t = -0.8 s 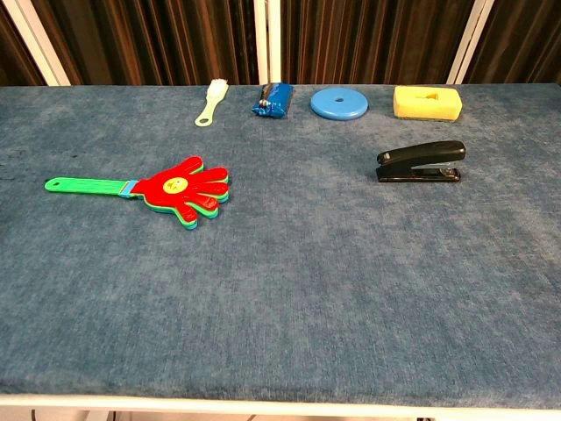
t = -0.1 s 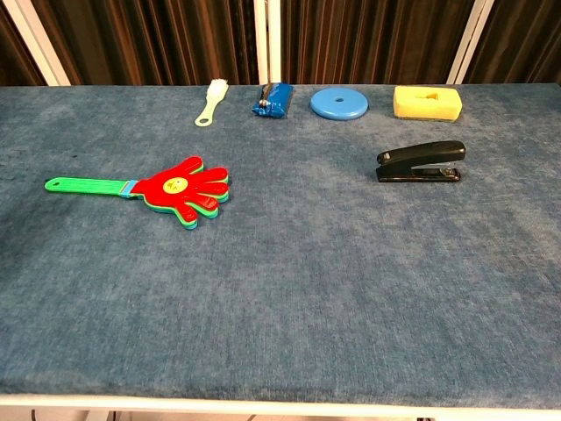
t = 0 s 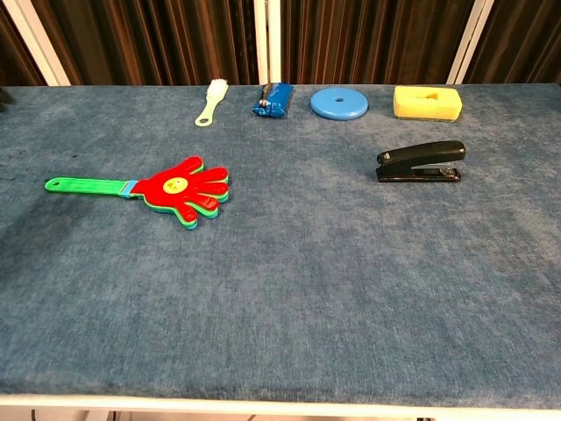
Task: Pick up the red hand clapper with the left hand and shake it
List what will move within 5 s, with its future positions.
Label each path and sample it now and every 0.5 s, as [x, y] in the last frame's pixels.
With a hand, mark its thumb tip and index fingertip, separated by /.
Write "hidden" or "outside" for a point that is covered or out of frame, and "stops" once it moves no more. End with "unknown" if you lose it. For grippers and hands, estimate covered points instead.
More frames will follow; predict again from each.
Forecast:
red hand clapper with green handle: [160, 189] [160, 189] [160, 189] [160, 189] [160, 188] [164, 138] [155, 78] [137, 32] hidden [118, 54] [129, 41]
left robot hand: [3, 110]/[12, 102] [72, 169]/[92, 139] [118, 203]/[143, 166] [127, 199]/[145, 175] [130, 196]/[141, 178] [130, 147]/[138, 127] [120, 92]/[124, 69] [105, 52]/[106, 27] outside [77, 65]/[84, 38] [88, 54]/[86, 23]

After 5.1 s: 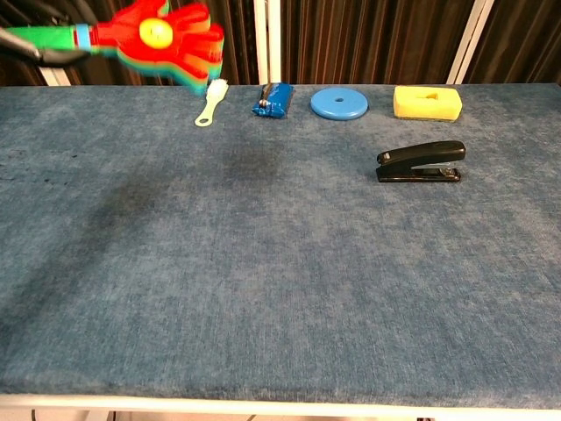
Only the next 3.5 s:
red hand clapper with green handle: [131, 39] hidden [131, 86] [134, 77] hidden hidden [138, 150] [156, 149]
left robot hand: [89, 53]/[86, 21] outside [87, 92]/[98, 67] [90, 83]/[101, 57] outside [37, 12]/[44, 0] [77, 114]/[91, 95] [115, 155]/[128, 133]

